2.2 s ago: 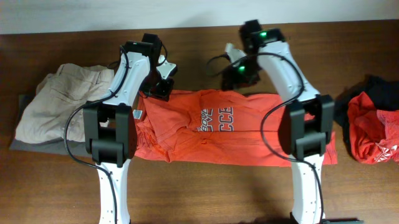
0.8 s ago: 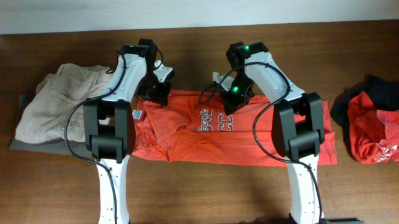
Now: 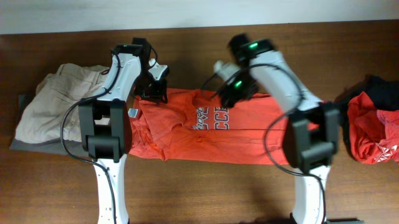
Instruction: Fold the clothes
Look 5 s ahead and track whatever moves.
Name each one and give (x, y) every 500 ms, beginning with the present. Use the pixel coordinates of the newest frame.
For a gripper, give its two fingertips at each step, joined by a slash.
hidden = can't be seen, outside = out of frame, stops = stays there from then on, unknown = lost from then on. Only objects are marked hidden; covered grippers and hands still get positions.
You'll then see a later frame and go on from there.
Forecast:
orange-red printed T-shirt: (228, 126) (228, 126) (228, 126) (228, 126) (228, 126) (231, 126) (237, 126) (241, 126) (242, 126) (240, 126) (236, 124)
robot's left gripper: (159, 100)/(166, 101) (158, 97)/(166, 97) (159, 96)/(167, 97) (160, 97)/(168, 97) (160, 97)/(168, 97) (160, 96)/(168, 97) (160, 89)/(168, 90) (174, 92)/(182, 94) (172, 102)/(173, 103) (167, 104)/(168, 104) (166, 104)/(168, 104)
robot's right gripper: (227, 103)/(244, 94) (280, 88)/(294, 98) (269, 93)/(277, 104) (275, 111)/(275, 111) (280, 125)/(284, 127) (282, 128)/(295, 135) (306, 128)/(321, 139) (304, 126)/(320, 138) (299, 121)/(314, 132) (329, 117)/(344, 134) (351, 115)/(365, 135)

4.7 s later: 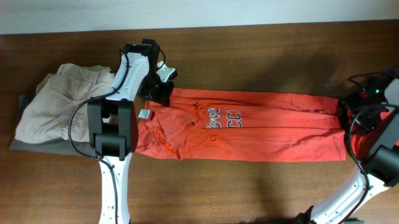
orange-red printed T-shirt: (240, 126) (234, 124) (232, 123) stops
robot's left gripper: (167, 104)/(168, 104) (161, 102)/(168, 103) (148, 53)/(161, 56) (143, 46)/(158, 50) (132, 42)/(152, 47) (159, 83)/(173, 85) (168, 95)/(179, 96) (119, 76)/(138, 80) (68, 98)/(95, 95) (147, 127)/(164, 122) (151, 129)/(166, 122)
robot's right gripper: (337, 116)/(351, 133) (357, 117)/(371, 139) (360, 96)/(369, 118) (332, 75)/(350, 93) (251, 78)/(275, 92) (214, 83)/(230, 101) (210, 100)/(227, 114) (240, 80)/(265, 88) (306, 61)/(341, 73) (312, 73)/(344, 88) (311, 74)/(342, 89)

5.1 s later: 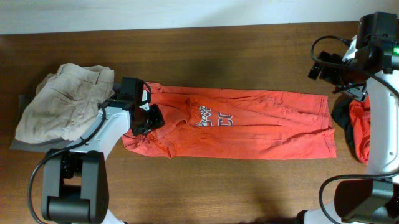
robot's left gripper: (155, 125)/(163, 122) (161, 115)/(161, 115) (147, 123)/(147, 123) (137, 133)/(137, 133) (125, 118)/(139, 113) (156, 90)/(157, 90) (156, 101)/(156, 101) (146, 101)/(146, 101) (150, 83)/(151, 84) (169, 102)/(169, 102) (158, 96)/(158, 96)
robot's right gripper: (311, 74)/(342, 90) (311, 75)/(342, 90) (311, 75)/(342, 90) (311, 75)/(342, 90) (310, 75)/(340, 90) (251, 95)/(252, 95) (223, 111)/(223, 111) (240, 121)/(241, 121) (296, 91)/(305, 94) (298, 122)/(299, 122) (301, 124)/(301, 124)

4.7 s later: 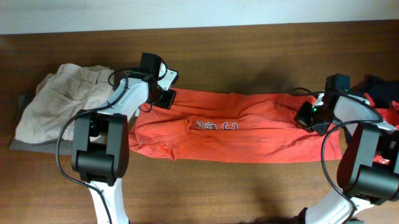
orange-red printed T-shirt: (234, 127) (228, 124) (221, 121) (223, 121) (224, 121) (224, 121) (224, 120) (225, 117) stops
robot's left gripper: (167, 101)/(167, 101) (153, 95)/(153, 95) (140, 87)/(148, 87) (162, 119)/(165, 119) (160, 125)/(163, 126) (160, 124)/(164, 125) (160, 124)/(164, 124) (161, 123)/(164, 123) (161, 117)/(165, 117) (160, 92)/(165, 93) (163, 92)/(164, 92)
robot's right gripper: (297, 125)/(297, 125) (303, 124)/(303, 124) (307, 92)/(314, 95) (299, 106)/(299, 106) (302, 93)/(302, 93) (302, 89)/(302, 89) (289, 100)/(289, 100) (294, 86)/(294, 86) (313, 95)/(313, 95) (287, 106)/(288, 106) (261, 128)/(261, 128)

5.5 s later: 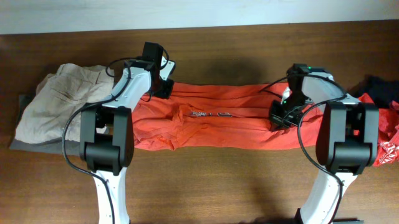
orange-red printed T-shirt: (229, 116) (229, 115) (228, 115) (228, 115) (228, 115) (228, 115) (228, 116) (232, 116) (243, 115) (251, 114) (229, 114)
robot's left gripper: (160, 91)/(165, 92) (151, 65)/(162, 68) (131, 31)/(151, 37) (129, 30)/(149, 36) (129, 30)/(149, 36) (128, 37)/(149, 43) (129, 39)/(149, 45) (128, 40)/(149, 45) (128, 40)/(149, 46) (116, 32)/(138, 37) (78, 22)/(108, 25)
robot's right gripper: (272, 130)/(273, 130) (264, 110)/(278, 114) (311, 86)/(334, 96) (317, 102)/(333, 114) (312, 105)/(326, 114) (307, 108)/(318, 115) (307, 114)/(312, 118) (311, 117)/(311, 118) (338, 102)/(338, 102) (340, 96)/(340, 96) (278, 81)/(278, 81)

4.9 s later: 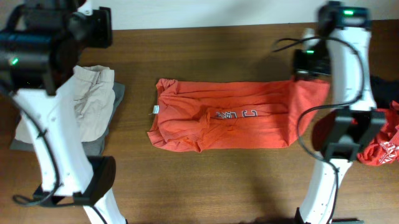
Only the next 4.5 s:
orange-red printed T-shirt: (236, 114) (204, 116) (203, 115) (203, 115) (203, 115) (203, 115) (203, 115) (203, 115) (203, 115) (200, 115)
robot's left gripper: (84, 22)/(113, 25) (75, 25)/(105, 27) (77, 25)/(107, 28) (78, 25)/(108, 28) (78, 25)/(108, 28) (78, 25)/(108, 28) (114, 44)/(125, 45) (184, 101)/(185, 101) (173, 133)/(174, 133) (152, 104)/(163, 105)
robot's right gripper: (295, 81)/(296, 81) (202, 90)/(202, 90) (163, 104)/(184, 98) (203, 91)/(204, 90) (199, 119)/(199, 119) (171, 138)/(171, 138) (211, 88)/(211, 88) (238, 104)/(238, 104) (241, 122)/(242, 122) (254, 110)/(254, 110)

